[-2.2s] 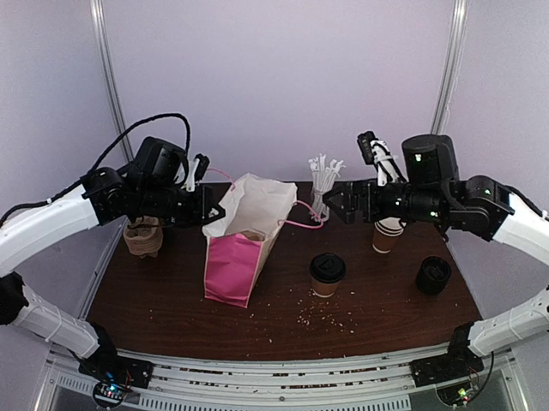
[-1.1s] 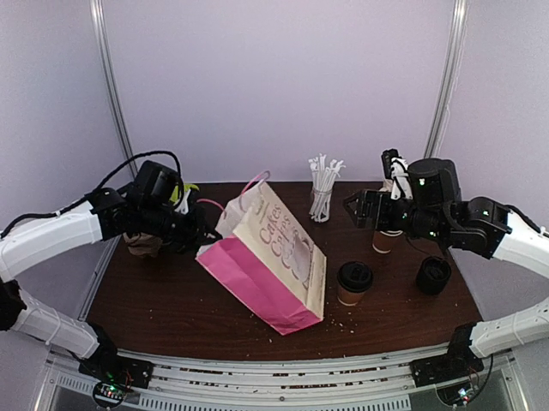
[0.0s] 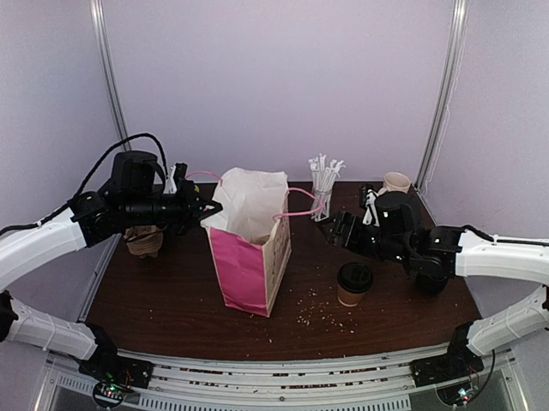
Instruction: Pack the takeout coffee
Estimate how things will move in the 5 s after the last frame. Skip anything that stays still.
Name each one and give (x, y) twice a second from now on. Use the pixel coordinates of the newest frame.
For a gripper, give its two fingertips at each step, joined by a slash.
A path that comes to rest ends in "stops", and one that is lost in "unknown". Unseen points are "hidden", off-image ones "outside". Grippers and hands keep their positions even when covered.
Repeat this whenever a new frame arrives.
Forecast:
pink and white paper bag: (249, 240) (242, 254) (254, 240) (260, 243) (265, 244) (263, 236) (260, 228) (258, 226) (267, 255) (293, 270) (278, 265)
cardboard cup carrier: (258, 261) (248, 270) hidden hidden hidden hidden hidden (256, 237) (280, 265) (289, 276) (281, 270)
robot's left gripper: (221, 209)/(221, 209) (225, 221)/(225, 221) (221, 215)/(221, 215) (222, 193)/(222, 193) (234, 192)/(234, 192) (229, 211)/(229, 211) (233, 219)/(233, 219) (234, 202)/(234, 202) (239, 235)/(239, 235) (267, 256)/(267, 256) (256, 231)/(256, 231)
robot's right gripper: (320, 224)/(343, 234) (271, 248)/(285, 256) (291, 230)/(307, 242) (326, 198)/(343, 213) (334, 207)/(352, 220) (336, 194)/(354, 212) (330, 199)/(350, 216) (363, 188)/(388, 200) (362, 200)/(389, 209) (352, 209)/(381, 215) (338, 221)/(366, 226)

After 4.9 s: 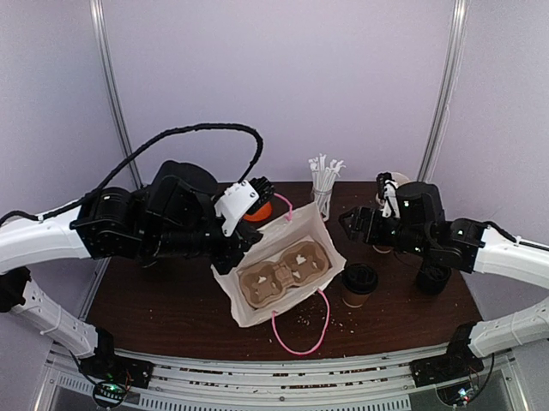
pink and white paper bag: (280, 267) (269, 251) (278, 266) (277, 274) (274, 276) (266, 282) (263, 283) (263, 283) (263, 283) (264, 283) (272, 282)
coffee cup with black lid: (359, 285) (359, 285) (359, 285) (359, 285) (359, 285) (359, 285) (359, 285) (359, 285) (357, 286) (357, 281) (361, 260)
cardboard cup carrier: (284, 274) (259, 248) (264, 258) (264, 262) (259, 262) stops
robot's left gripper: (259, 236)/(259, 236) (242, 224)/(242, 224) (253, 246)/(253, 246) (255, 249)/(255, 249) (255, 253)/(255, 253) (252, 259)/(252, 259) (252, 259)/(252, 259) (251, 260)/(251, 260) (251, 260)/(251, 260) (251, 260)/(251, 260) (262, 254)/(262, 254)
robot's right gripper: (341, 218)/(369, 223) (327, 231)/(355, 235) (334, 229)/(362, 233) (343, 262)/(374, 260) (344, 275)/(377, 268) (346, 280)/(378, 270) (344, 278)/(375, 268) (347, 282)/(376, 271) (348, 282)/(375, 273) (349, 280)/(372, 272) (357, 254)/(380, 249)

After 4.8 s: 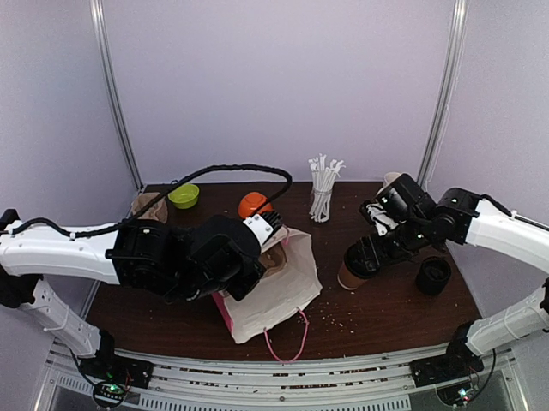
pink and white paper bag: (267, 283) (285, 281) (288, 269) (282, 269) (280, 270) (277, 267) (274, 267) (272, 270) (271, 270) (273, 268) (283, 264)
coffee cup with black lid: (358, 267) (367, 244) (364, 236) (339, 247) (313, 252) hidden hidden hidden hidden hidden hidden
robot's left gripper: (256, 257)/(256, 257) (278, 255)/(278, 255) (288, 237)/(288, 237) (290, 240)/(290, 240) (290, 240)/(290, 240) (288, 235)/(288, 235) (284, 239)/(284, 239) (283, 244)/(283, 244) (284, 246)/(284, 246) (282, 246)/(282, 246) (290, 234)/(290, 234)
robot's right gripper: (354, 262)/(377, 256) (372, 242)/(392, 236) (381, 235)/(396, 228) (353, 246)/(366, 237) (317, 262)/(337, 251) (294, 253)/(316, 245) (284, 256)/(307, 249) (281, 257)/(304, 252) (276, 255)/(299, 252) (269, 254)/(292, 252) (276, 248)/(299, 244)

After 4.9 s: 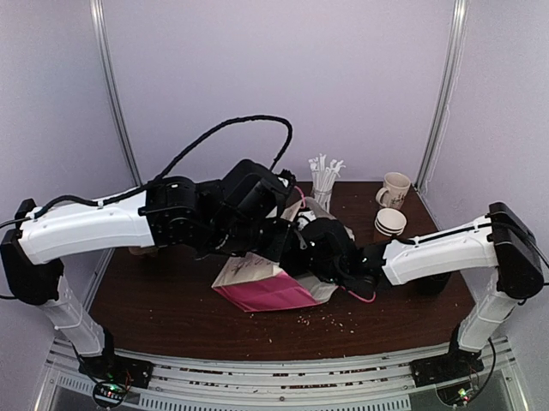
pink and white paper bag: (281, 263) (296, 271) (301, 279) (301, 281) (299, 281) (295, 280) (292, 280) (287, 280) stops
robot's left gripper: (288, 237)/(288, 237) (293, 232)/(293, 232) (271, 243)/(280, 243) (226, 241)/(253, 241) (204, 270)/(229, 270) (207, 272)/(232, 273) (207, 275)/(232, 276) (200, 290)/(223, 288) (228, 307)/(243, 307) (236, 307)/(247, 307) (235, 305)/(245, 305)
robot's right gripper: (274, 250)/(298, 246) (286, 260)/(309, 249) (288, 285)/(308, 271) (285, 286)/(306, 272) (283, 287)/(304, 274) (278, 288)/(299, 276) (274, 289)/(295, 277) (270, 286)/(292, 275) (265, 285)/(287, 275) (262, 281)/(285, 275) (263, 279)/(286, 277)

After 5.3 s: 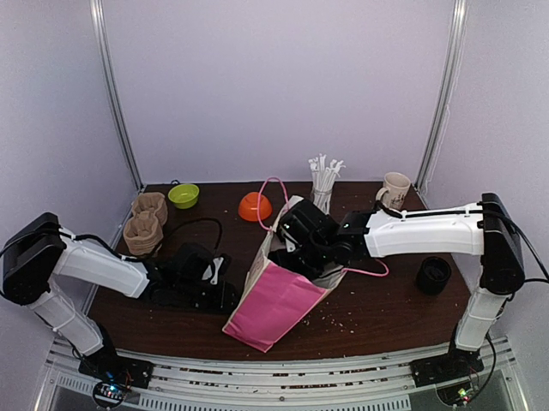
pink and white paper bag: (283, 278) (283, 277) (282, 277) (281, 277) (281, 277) (288, 281) (291, 283) (293, 283) stops
robot's left gripper: (235, 305)/(245, 304) (237, 304)/(246, 304) (236, 305)/(245, 305) (231, 306)/(244, 306) (227, 305)/(243, 306) (224, 303)/(244, 304) (220, 289)/(244, 289) (213, 263)/(238, 262) (204, 230)/(228, 227) (209, 208)/(227, 204) (239, 213)/(254, 212)
robot's right gripper: (263, 278)/(286, 277) (261, 276)/(284, 275) (259, 277)/(282, 275) (256, 280)/(278, 277) (252, 280)/(278, 275) (256, 288)/(291, 281) (262, 284)/(299, 273) (261, 269)/(300, 259) (268, 251)/(309, 241) (279, 239)/(321, 231) (274, 238)/(315, 230)

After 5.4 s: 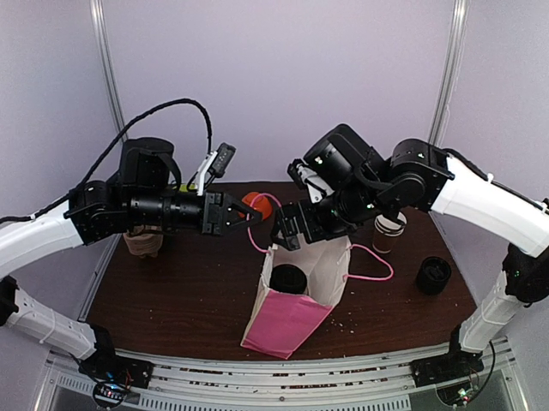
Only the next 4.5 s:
pink and white paper bag: (297, 284) (294, 282) (284, 279) (287, 289) (292, 290) (292, 287) (297, 279) (299, 273) (299, 265) (285, 254)
coffee cup with black lid: (287, 289) (285, 288) (270, 282) (274, 291) (284, 293) (286, 290) (291, 274) (294, 262) (294, 255) (295, 257)
cardboard cup carrier: hidden hidden hidden (269, 311) (276, 310) (278, 306) (282, 292) (284, 282) (285, 276) (284, 277)
robot's left gripper: (253, 217)/(261, 218) (258, 206)/(258, 206) (261, 207)/(261, 207) (258, 224)/(258, 224) (264, 224)/(264, 224) (272, 215)/(272, 215) (272, 214)/(272, 214) (267, 220)/(267, 220) (266, 212)/(266, 212) (245, 192)/(245, 192)
robot's right gripper: (273, 237)/(314, 229) (288, 203)/(330, 198) (336, 187)/(377, 184) (324, 218)/(358, 207) (317, 237)/(333, 223) (322, 234)/(322, 234) (330, 220)/(330, 219) (333, 218)/(333, 218) (321, 208)/(321, 208) (298, 206)/(312, 200)

